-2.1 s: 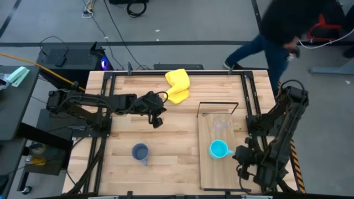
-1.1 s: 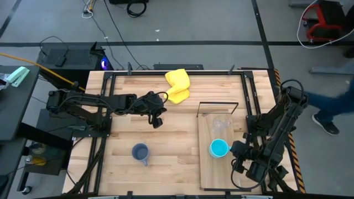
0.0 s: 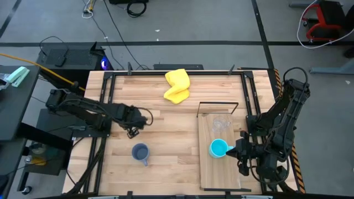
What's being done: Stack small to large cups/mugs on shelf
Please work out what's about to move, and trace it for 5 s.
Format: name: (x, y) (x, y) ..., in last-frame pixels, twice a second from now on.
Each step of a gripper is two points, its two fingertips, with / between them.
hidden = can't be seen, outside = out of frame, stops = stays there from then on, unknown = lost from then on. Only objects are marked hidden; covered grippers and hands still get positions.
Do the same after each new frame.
dark blue mug: (141, 153) (141, 153) (141, 153) (142, 154) (148, 156) (160, 157) (172, 159) (183, 161) (183, 162) stops
robot's left gripper: (128, 123)/(128, 123) (132, 135)/(133, 137) (134, 145)/(136, 147) (135, 146)/(138, 148) (141, 149)/(141, 149) (157, 151)/(157, 152) (168, 153)/(168, 153) (179, 151)/(179, 152) (180, 152)/(181, 153) (179, 154)/(179, 155) (180, 154)/(180, 156)
robot's right gripper: (226, 154)/(226, 153) (221, 147)/(221, 146) (219, 146)/(220, 143) (219, 146)/(220, 142) (219, 146)/(220, 142) (219, 146)/(219, 143) (214, 145)/(214, 142) (214, 147)/(214, 143) stops

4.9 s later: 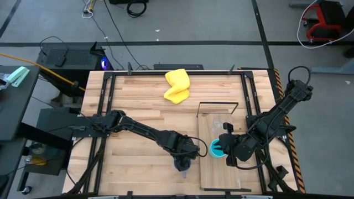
robot's left gripper: (180, 154)/(180, 156) (179, 153)/(180, 156) (170, 138)/(171, 141) (158, 126)/(160, 129) (155, 132)/(157, 135) (161, 155)/(162, 158) (173, 159)/(173, 162) (175, 160)/(175, 163) (176, 162)/(176, 165) (176, 166)/(177, 168) (172, 163)/(172, 166)
robot's right gripper: (214, 149)/(214, 145) (212, 151)/(212, 147) (206, 147)/(206, 144) (198, 148)/(198, 144) (200, 163)/(199, 160) (200, 174)/(199, 170) (193, 170)/(192, 167) (195, 168)/(194, 165) (194, 165)/(194, 163) (192, 157)/(192, 155) (194, 156)/(194, 154)

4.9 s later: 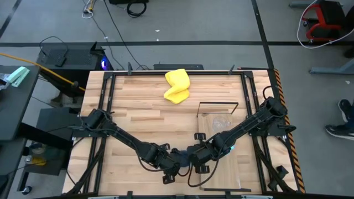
dark blue mug: (183, 159) (184, 159) (184, 159) (184, 159) (184, 159) (184, 159) (184, 159) (185, 158) (186, 158) (188, 157) (190, 157)
robot's left gripper: (174, 165)/(174, 167) (161, 147)/(162, 150) (156, 132)/(157, 135) (143, 104)/(145, 106) (130, 110)/(132, 111) (138, 115)/(140, 117) stops
robot's right gripper: (193, 156)/(193, 154) (194, 167)/(192, 162) (191, 165)/(190, 160) (191, 166)/(190, 161) (189, 168)/(188, 163) (189, 171)/(187, 166) (188, 169)/(187, 164) (190, 169)/(188, 164) (189, 169)/(188, 165) (189, 167)/(189, 166) (194, 168)/(193, 167)

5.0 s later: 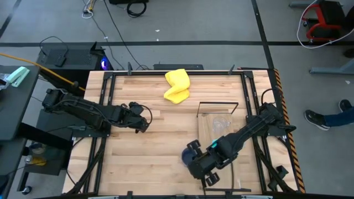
dark blue mug: (190, 157) (213, 165) (224, 171) (223, 172) stops
robot's left gripper: (140, 116)/(142, 117) (140, 116)/(142, 117) (142, 116)/(144, 117) (143, 116)/(145, 117) (143, 116)/(145, 117) (144, 116)/(145, 117) (144, 116)/(145, 117) (155, 121)/(156, 122) (164, 132)/(165, 134) (183, 145)/(184, 147) (199, 152)/(199, 154)
robot's right gripper: (194, 168)/(193, 167) (217, 176)/(216, 175) (227, 183)/(227, 182) (226, 183)/(225, 182) (225, 183)/(225, 182) (224, 184)/(223, 182) (223, 183)/(222, 181) (227, 172)/(226, 169) (245, 172)/(245, 171) (242, 171)/(242, 171) (238, 173)/(238, 173)

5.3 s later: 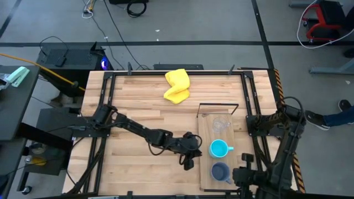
wooden shelf with black metal handles: (220, 150) (220, 150) (220, 150) (220, 149) (219, 148) (218, 146) (218, 146) (218, 145) stops
turquoise mug: (219, 149) (219, 149) (219, 149) (219, 148) (219, 147) (218, 146) (218, 145) (218, 144) stops
clear glass cup: (220, 125) (220, 125) (220, 125) (220, 124) (219, 123) (218, 122) (218, 121) (218, 120) stops
robot's left gripper: (201, 154)/(201, 156) (203, 156)/(203, 158) (204, 157)/(205, 159) (208, 162)/(208, 164) (210, 165)/(210, 167) (209, 167)/(209, 169) stops
robot's right gripper: (234, 173)/(234, 173) (233, 173)/(233, 173) (235, 177)/(235, 177) (232, 175)/(232, 175) (229, 173)/(229, 173) (228, 170)/(228, 170) (228, 168)/(228, 168) (228, 166)/(228, 166) (228, 166)/(229, 165) (228, 165)/(229, 162) (228, 164)/(229, 161)

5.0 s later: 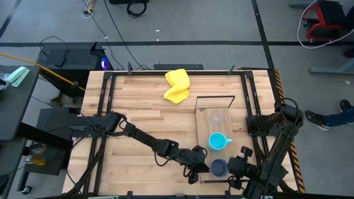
robot's left gripper: (209, 169)/(209, 171) (209, 169)/(209, 171) (209, 169)/(209, 171) (209, 169)/(209, 171) (210, 169)/(209, 171) (210, 167)/(210, 169) (208, 159)/(208, 161) (189, 137)/(190, 139) (177, 143)/(178, 145) (173, 146)/(173, 148) (164, 174)/(162, 176)
robot's right gripper: (228, 164)/(229, 161) (229, 166)/(230, 163) (230, 162)/(231, 159) (233, 160)/(233, 159) (243, 178)/(243, 178) (242, 180)/(242, 180) (239, 176)/(239, 176) (238, 176)/(239, 176) (238, 182)/(238, 181) outside outside

